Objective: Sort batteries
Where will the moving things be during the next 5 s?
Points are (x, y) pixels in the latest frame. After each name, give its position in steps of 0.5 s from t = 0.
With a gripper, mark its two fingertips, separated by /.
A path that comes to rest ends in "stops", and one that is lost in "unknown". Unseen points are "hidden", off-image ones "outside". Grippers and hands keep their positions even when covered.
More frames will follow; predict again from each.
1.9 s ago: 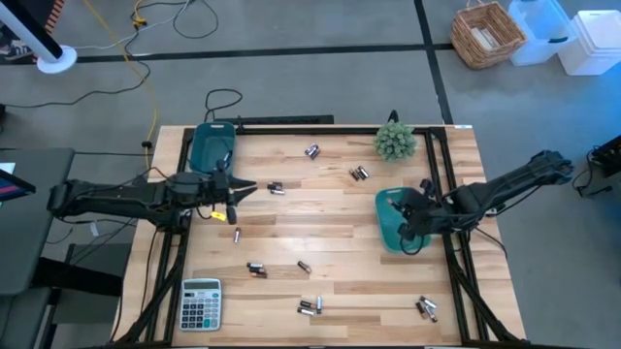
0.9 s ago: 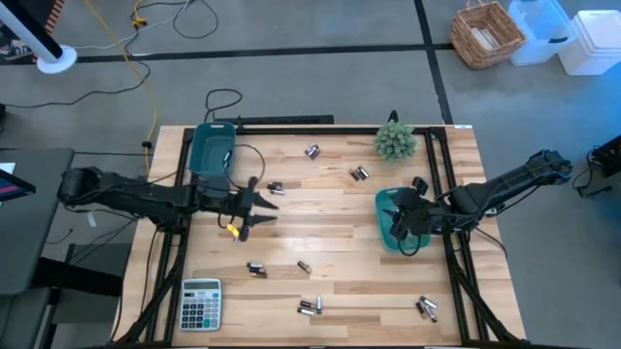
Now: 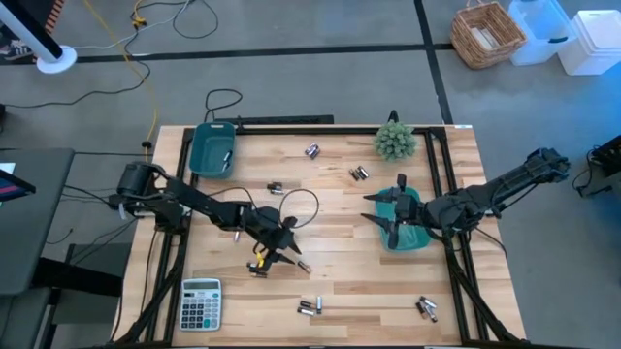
silver battery: (237, 235) (237, 235) hidden (237, 235) hidden hidden hidden hidden hidden hidden (277, 225)
robot's left gripper: (301, 254)/(296, 263) (300, 260)/(293, 271) (294, 253)/(290, 264) (260, 229)/(264, 240) (231, 229)/(238, 237) (232, 231)/(239, 240) (236, 236)/(239, 240) (238, 236)/(240, 237) (245, 226)/(246, 227) (265, 220)/(265, 222) (279, 226)/(279, 229)
robot's right gripper: (361, 214)/(365, 197) (354, 222)/(356, 204) (351, 222)/(353, 204) (349, 217)/(352, 199) stops

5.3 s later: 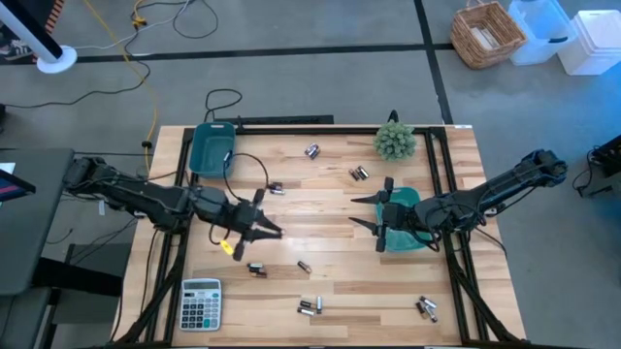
silver battery: (281, 232) (280, 206) (279, 179) (278, 164) hidden hidden hidden hidden hidden (212, 140) (212, 140)
robot's left gripper: (283, 234)/(282, 237) (280, 241)/(279, 244) (286, 191)/(286, 193) (261, 148)/(263, 150) (233, 131)/(235, 132) (227, 123)/(230, 124) (218, 126)/(221, 127) (217, 127)/(223, 128) (233, 133)/(240, 136) (268, 158)/(272, 164) (268, 167)/(272, 175)
robot's right gripper: (349, 217)/(352, 200) (349, 217)/(352, 200) (349, 217)/(352, 200) (349, 217)/(352, 200) (349, 217)/(352, 200) (349, 218)/(352, 201) (349, 218)/(352, 201) (349, 218)/(352, 200) (349, 218)/(352, 200) (346, 206)/(350, 191) (327, 226)/(329, 211)

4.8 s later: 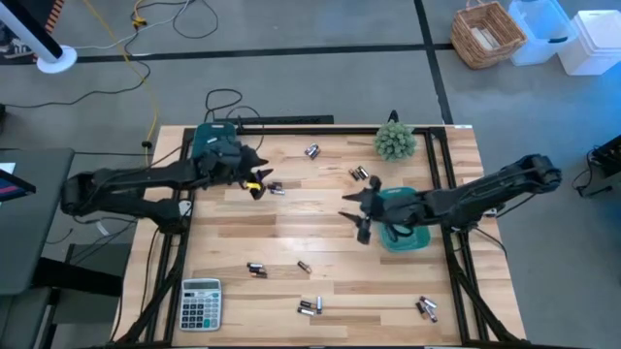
black and copper battery: (304, 267) (304, 267) (304, 267) hidden hidden (296, 260) (306, 248) (320, 240) (321, 234) (320, 232) (331, 222)
robot's left gripper: (269, 163)/(273, 170) (261, 181)/(265, 189) (256, 187)/(259, 195) stops
robot's right gripper: (338, 212)/(342, 198) (312, 251)/(312, 236) (297, 274)/(298, 259) (301, 270)/(304, 257) (304, 263)/(305, 262) (299, 265)/(299, 264) (307, 246)/(307, 246) (322, 242)/(322, 242) (322, 240)/(322, 239) (322, 237)/(322, 237) (324, 229)/(324, 229)

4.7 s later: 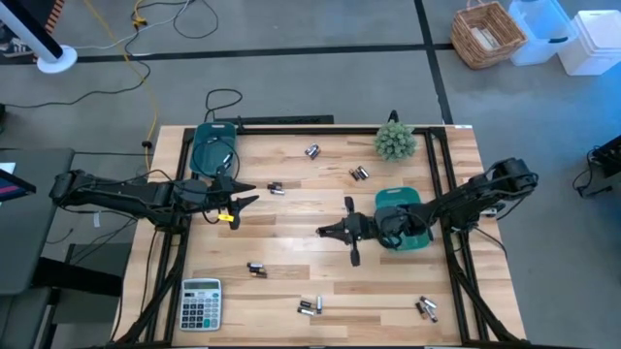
black and copper battery: (320, 232) (338, 216) (356, 212) (374, 210) (392, 209) stops
robot's left gripper: (256, 188)/(259, 196) (256, 188)/(259, 196) (255, 190)/(258, 198) (264, 194)/(267, 202) (260, 209)/(262, 217) (249, 241)/(247, 250) (244, 249)/(242, 263) (249, 257)/(246, 271) stops
robot's right gripper: (320, 234)/(320, 234) (334, 220)/(334, 220) (379, 199)/(379, 198) (393, 204)/(397, 199) (387, 212)/(393, 202) stops

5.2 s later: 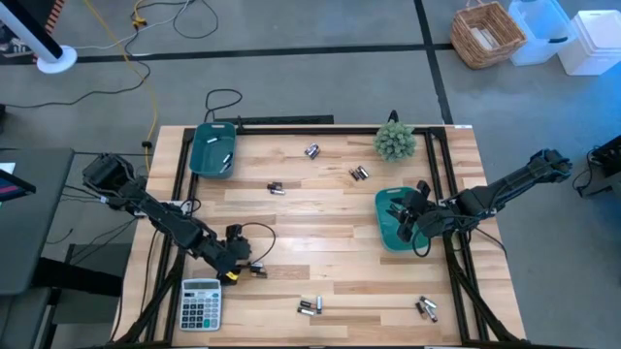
silver battery: (254, 265) (256, 261) (257, 258) (258, 258) (258, 258) (258, 258) (259, 257) (260, 256) (261, 253) (264, 240) (265, 215)
robot's left gripper: (252, 253)/(251, 267) (252, 256)/(251, 263) (253, 255)/(253, 258) (252, 257)/(252, 261) (251, 256)/(251, 262) (252, 255)/(251, 260) (252, 256)/(252, 259) (253, 256)/(253, 259) (256, 254)/(256, 256) (257, 243)/(257, 246) (258, 214)/(259, 217)

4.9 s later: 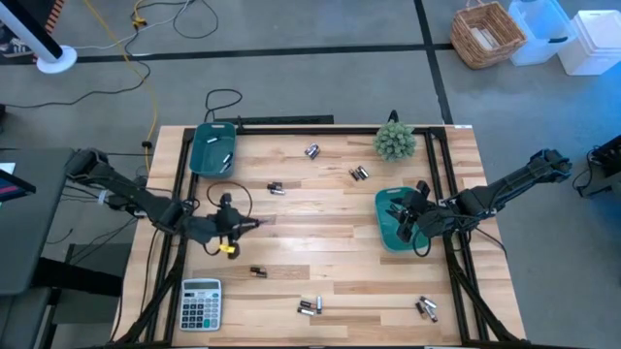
silver battery: (267, 221) (260, 190) (244, 163) (229, 141) (219, 138) hidden hidden hidden (213, 160) stops
robot's left gripper: (259, 222)/(259, 224) (257, 192)/(258, 194) (243, 162)/(245, 164) (224, 146)/(227, 147) (216, 144)/(218, 145) (211, 146)/(217, 148) (225, 145)/(233, 149) (258, 172)/(262, 180) (268, 205)/(269, 214) (271, 211)/(272, 221) (272, 211)/(273, 220)
robot's right gripper: (385, 211)/(390, 201) (385, 211)/(390, 201) (385, 211)/(390, 201) (385, 211)/(390, 201) (385, 211)/(390, 201) (385, 211)/(390, 201) (383, 211)/(388, 201) (375, 214)/(379, 203) (356, 227)/(359, 215) (338, 254)/(339, 241) (329, 293)/(324, 277)

